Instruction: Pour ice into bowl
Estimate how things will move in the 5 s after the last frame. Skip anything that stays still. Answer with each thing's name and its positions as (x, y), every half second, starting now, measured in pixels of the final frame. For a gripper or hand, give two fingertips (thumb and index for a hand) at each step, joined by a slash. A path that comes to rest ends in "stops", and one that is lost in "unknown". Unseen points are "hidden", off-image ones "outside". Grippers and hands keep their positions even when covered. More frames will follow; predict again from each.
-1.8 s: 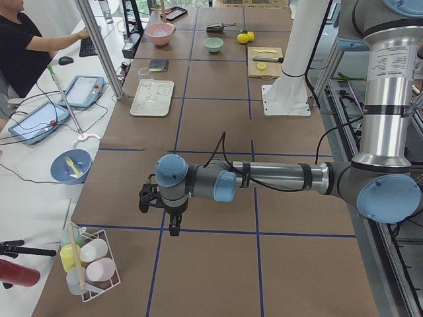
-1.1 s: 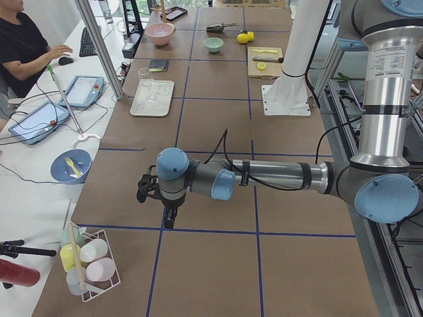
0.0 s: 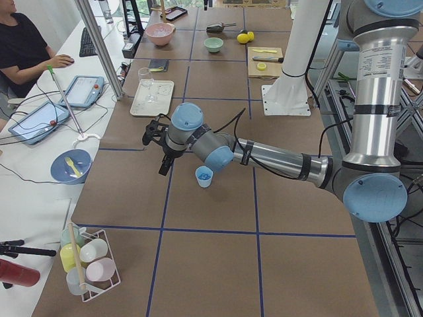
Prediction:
green bowl: (213, 45) (213, 45) (213, 45) (214, 45) (214, 45) (212, 45) (207, 47) (206, 59) (206, 79) (206, 98) (207, 110)
robot's left gripper: (163, 172)/(172, 153) (169, 164)/(178, 145) (177, 157)/(185, 140) (180, 156)/(187, 138) (180, 157)/(187, 139) (184, 156)/(191, 139) (205, 170)/(209, 152) (213, 172)/(214, 155) (217, 180)/(217, 163) (210, 179)/(210, 162) (211, 182)/(211, 166)
robot's right gripper: (208, 11)/(208, 7) (207, 24)/(207, 21) (209, 41)/(210, 37) (215, 43)/(216, 39) (217, 44)/(217, 42) (217, 42)/(217, 42) (212, 43)/(212, 43) (208, 55)/(208, 55) (213, 76)/(214, 76) (210, 97)/(211, 97) (212, 107)/(213, 107)

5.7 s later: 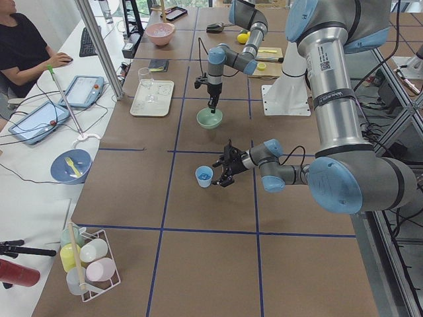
light blue cup: (204, 176) (204, 176) (204, 176) (204, 176) (204, 176) (202, 172) (198, 165) (195, 155) (193, 144) (192, 134) (195, 131)
hand on the left: (66, 57)/(73, 59) (59, 63)/(64, 65) (51, 69)/(56, 70) (44, 74)/(48, 76) stops
robot's left gripper: (212, 184)/(213, 168) (210, 186)/(210, 171) (208, 187)/(208, 171) (207, 189)/(207, 173) (205, 188)/(205, 173) (203, 185)/(203, 172) (197, 177)/(197, 166) (191, 161)/(193, 151) (189, 147)/(192, 139) (187, 139)/(190, 135) (189, 134)/(192, 133)
robot's right gripper: (215, 113)/(215, 112) (214, 115)/(216, 111) (212, 114)/(217, 106) (208, 105)/(212, 96) (205, 97)/(209, 88) (206, 90)/(209, 81) (207, 84)/(211, 75) (210, 78)/(213, 70) (214, 71)/(216, 63) stops

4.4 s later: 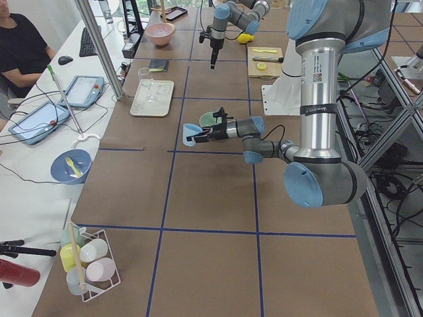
light blue cup: (192, 135) (194, 132) (197, 128) (197, 123) (199, 120) (200, 119) (202, 118) (202, 117) (202, 116) (202, 114) (202, 111)
robot's left gripper: (187, 139)/(191, 134) (188, 135)/(192, 134) (194, 129)/(198, 131) (194, 122)/(198, 127) (194, 118)/(198, 126) (196, 115)/(199, 125) (197, 113)/(199, 124) (197, 111)/(199, 123) (197, 110)/(199, 122) (197, 110)/(199, 122) (197, 106)/(199, 118)

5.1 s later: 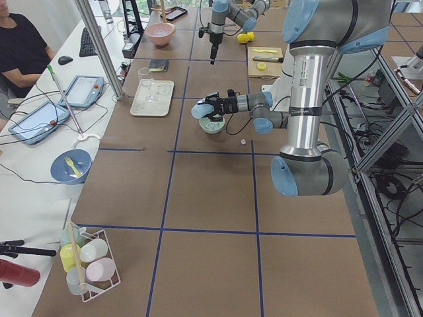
light blue cup: (202, 110) (202, 115) (202, 119) (202, 124) (200, 136) (198, 149) (197, 159) (197, 169) (198, 176) stops
robot's left gripper: (197, 105)/(200, 116) (200, 107)/(204, 118) (201, 117)/(207, 123) (198, 126)/(204, 126) (196, 140)/(201, 135) (192, 157)/(196, 149) (191, 167)/(195, 158) (192, 176)/(197, 166) (194, 184)/(198, 174) stops
robot's right gripper: (214, 64)/(216, 58) (214, 64)/(216, 58) (214, 65)/(217, 59) (218, 70)/(221, 64) (221, 76)/(224, 70) (218, 93)/(222, 87) (212, 109)/(216, 102) (210, 115)/(214, 107) (212, 118)/(216, 110) (215, 117)/(216, 115) (213, 114)/(213, 114)

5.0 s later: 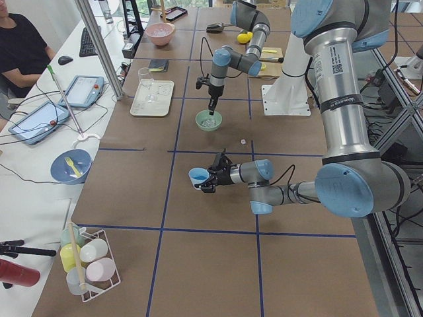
green bowl: (209, 120) (206, 105) (203, 89) (200, 74) (199, 64) (199, 60) (201, 57) (205, 52) (209, 47) (211, 45) (213, 43)
robot's left gripper: (195, 185)/(200, 175) (196, 187)/(199, 175) (195, 189)/(198, 178) (196, 190)/(199, 177) (196, 190)/(201, 174) (197, 184)/(203, 169) (193, 185)/(200, 170) (183, 178)/(191, 165) (167, 168)/(177, 157) (158, 172)/(170, 159) (156, 176)/(169, 163)
robot's right gripper: (213, 115)/(213, 114) (206, 104)/(207, 104) (203, 86)/(204, 86) (204, 69)/(205, 68) (204, 58)/(204, 58) (204, 56)/(204, 55) (205, 53)/(205, 53) (209, 48)/(209, 48) (214, 40)/(214, 40) (217, 37)/(217, 37) (214, 32)/(215, 29)

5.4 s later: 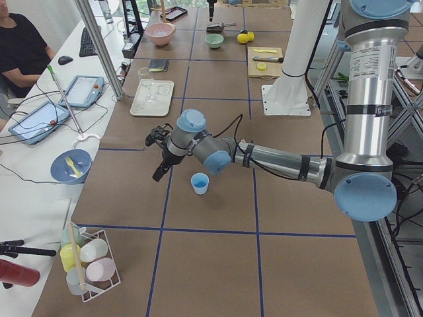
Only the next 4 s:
robot's left gripper: (156, 180)/(169, 165) (147, 185)/(161, 169) (158, 216)/(168, 194) (169, 229)/(178, 206) stops
robot's right gripper: (213, 22)/(213, 16) (212, 4)/outside (215, 1)/outside (216, 2)/outside (216, 2)/outside (216, 2)/outside (215, 2)/outside (210, 1)/outside (210, 1)/outside

